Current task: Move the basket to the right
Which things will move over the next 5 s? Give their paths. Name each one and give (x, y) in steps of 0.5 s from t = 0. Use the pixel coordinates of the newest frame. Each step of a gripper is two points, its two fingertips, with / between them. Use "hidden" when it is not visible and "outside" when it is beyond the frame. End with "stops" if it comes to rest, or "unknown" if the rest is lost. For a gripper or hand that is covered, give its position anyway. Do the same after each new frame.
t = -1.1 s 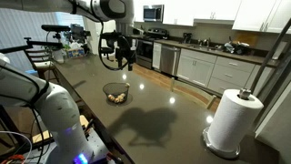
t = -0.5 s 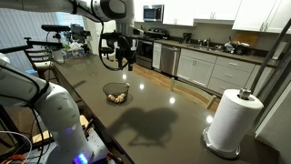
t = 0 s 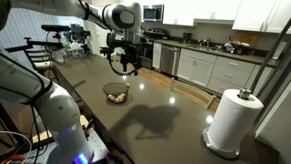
black wire mesh basket: (116, 93) (116, 93) (116, 93) (116, 93) (116, 93) (115, 93) (116, 91) (124, 86) (139, 80) (153, 78) (161, 83)
gripper: (136, 76)/(126, 72) (134, 79)/(123, 75) (131, 84)/(119, 79) (131, 91)/(120, 87) (131, 93)/(120, 90) (128, 95)/(123, 94) (126, 94)/(125, 94) (135, 85)/(134, 85) (151, 76)/(150, 76) (164, 79)/(164, 78) (174, 87)/(173, 87)

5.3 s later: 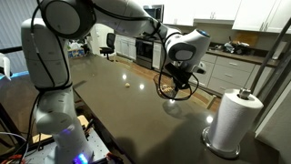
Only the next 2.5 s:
black wire mesh basket: (166, 86) (167, 92) (167, 96) (166, 99) stops
gripper: (176, 91)/(176, 90) (177, 96)/(176, 95) (175, 103)/(175, 102) (174, 107)/(173, 104) (177, 106)/(171, 99) (178, 101)/(169, 93)

